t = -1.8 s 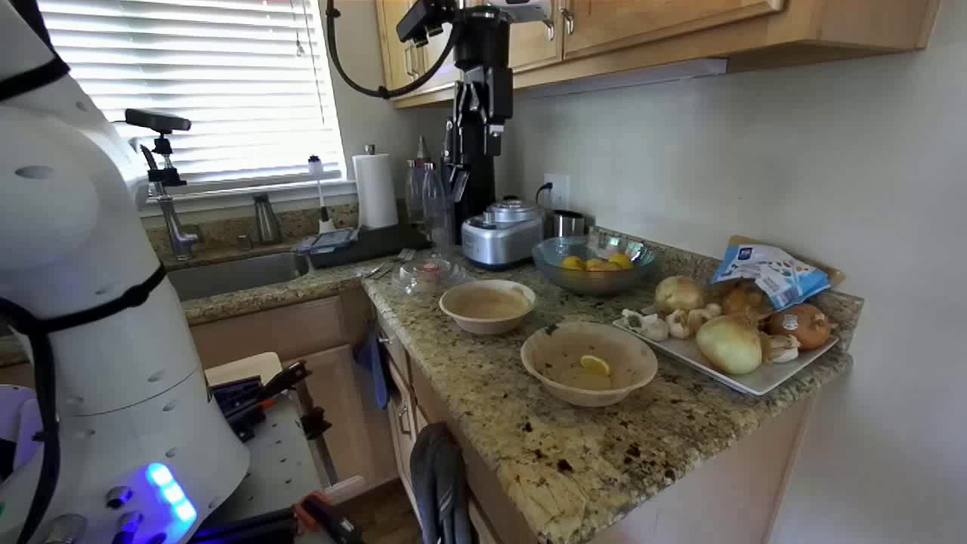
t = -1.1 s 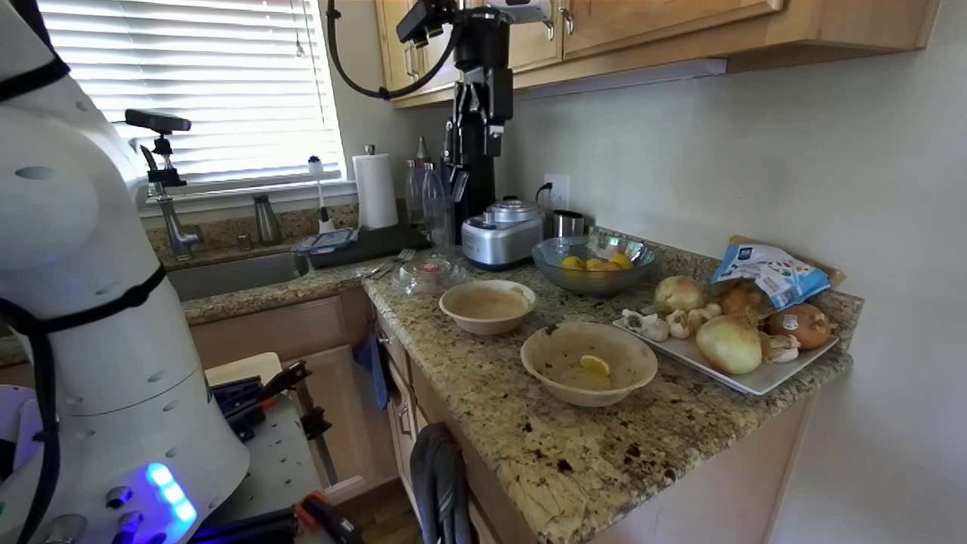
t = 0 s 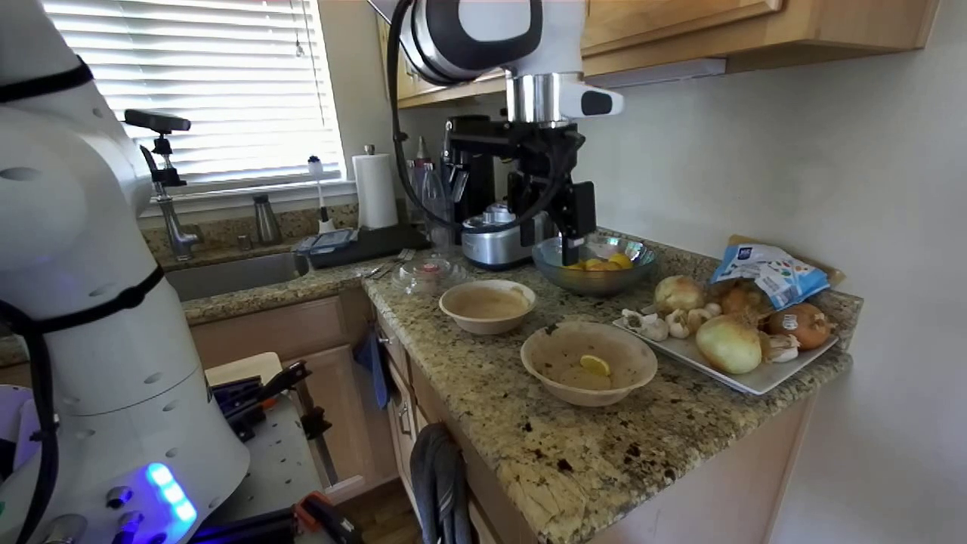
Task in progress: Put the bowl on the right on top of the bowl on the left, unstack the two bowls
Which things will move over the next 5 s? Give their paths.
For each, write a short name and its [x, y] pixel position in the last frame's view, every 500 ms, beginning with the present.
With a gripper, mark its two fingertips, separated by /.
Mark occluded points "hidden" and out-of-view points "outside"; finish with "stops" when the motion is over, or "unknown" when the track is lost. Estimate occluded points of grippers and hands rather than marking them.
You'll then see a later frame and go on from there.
gripper: [571, 262]/[531, 246] [573, 282]/[533, 264] [579, 285]/[538, 266] [613, 320]/[565, 295] [642, 356]/[586, 329] [657, 375]/[600, 347] [660, 374]/[603, 346] [679, 392]/[626, 366] [664, 395]/[638, 381] [643, 383]/[639, 381] [636, 375]/[632, 371]

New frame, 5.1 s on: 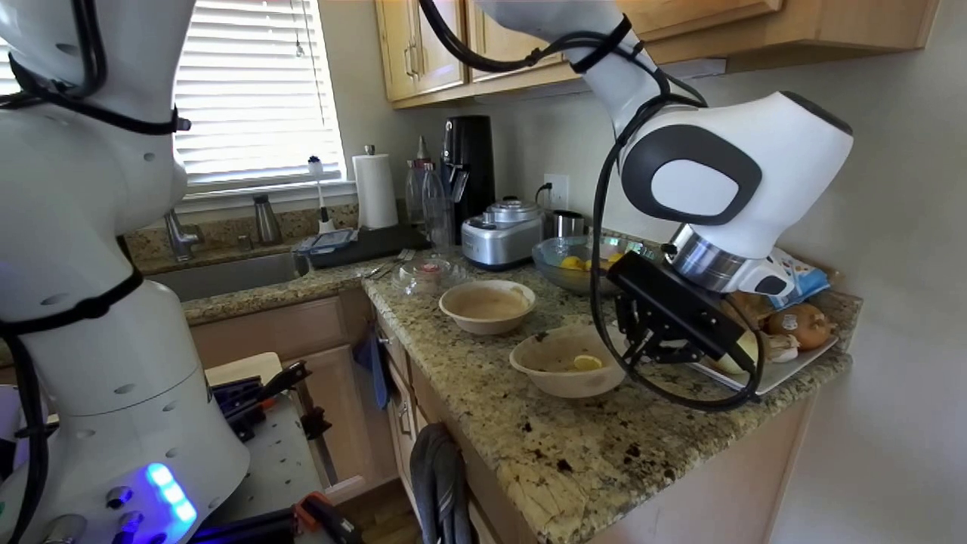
beige bowl with lemon wedge: [573, 361] [554, 326] [528, 309] [502, 293] [486, 286] [483, 283] [478, 287] [479, 295] [481, 297] stops
gripper: [632, 366]/[628, 363] [610, 327]/[607, 324] [591, 295]/[588, 292] [555, 288]/[553, 285] [523, 289]/[521, 287] [523, 281]/[521, 279] [515, 287]/[513, 285] [515, 296]/[513, 295] [526, 298]/[516, 288] [550, 294]/[522, 271] [586, 297]/[545, 274]

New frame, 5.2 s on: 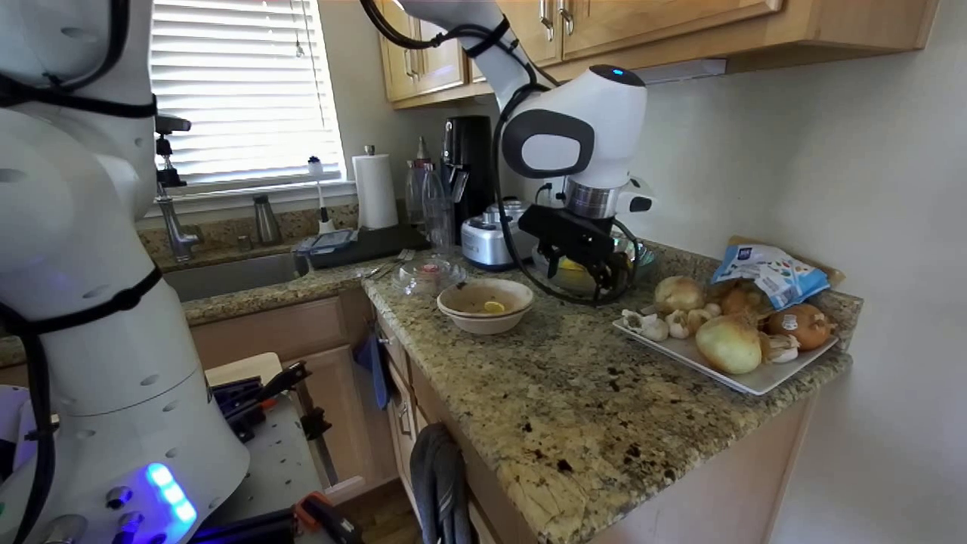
gripper: [596, 299]/[554, 278] [596, 300]/[554, 279] [587, 280]/[547, 259] [553, 270]/[520, 246] [526, 269]/[495, 244] [531, 269]/[503, 244] [512, 283]/[497, 258] [481, 282]/[477, 256] [466, 300]/[469, 274] [466, 309]/[473, 284] [471, 315]/[480, 292]

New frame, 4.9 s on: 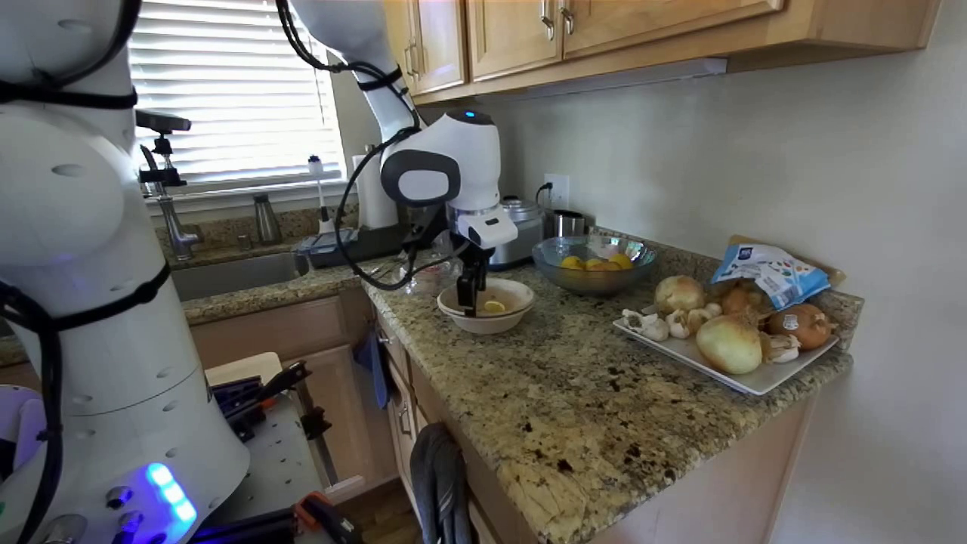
beige bowl with lemon wedge: [485, 301] [487, 301] [491, 298] [493, 297] [497, 290] [499, 279] [506, 275] [525, 276] [553, 272] stops
gripper: [471, 314]/[479, 291] [474, 315]/[481, 297] [479, 310]/[481, 305] [483, 309]/[484, 308] [489, 277]/[489, 275] [491, 265]/[492, 263] [495, 259]/[495, 257] [513, 261]/[513, 259] [535, 253]/[535, 251] [531, 256]/[532, 254] [533, 260]/[533, 258]

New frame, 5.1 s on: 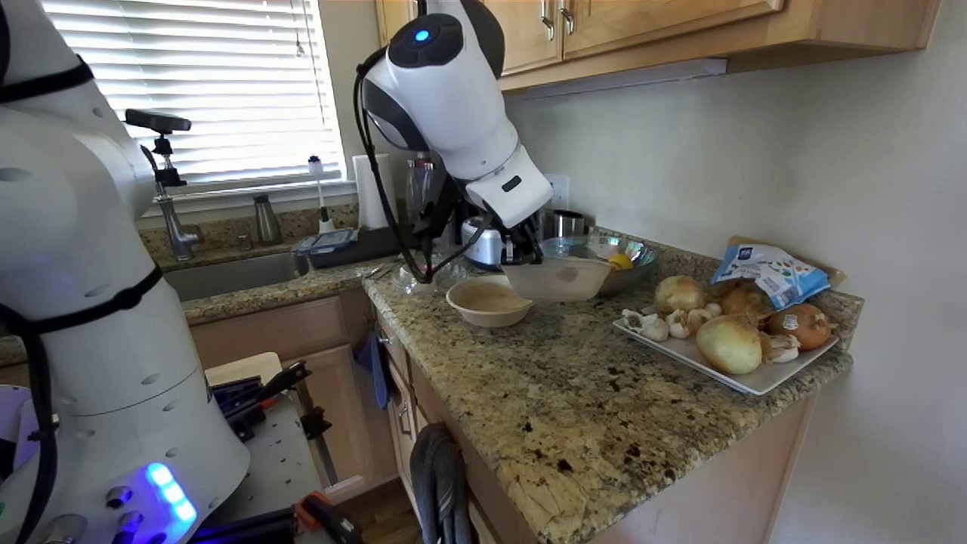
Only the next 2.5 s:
beige bowl with lemon wedge: [556, 280] [559, 318] [562, 352] stops
gripper: [535, 262]/[535, 260] [549, 292]/[549, 290] [536, 340]/[537, 338] [544, 360]/[544, 358] [552, 371]/[554, 349] [551, 371]/[547, 326]

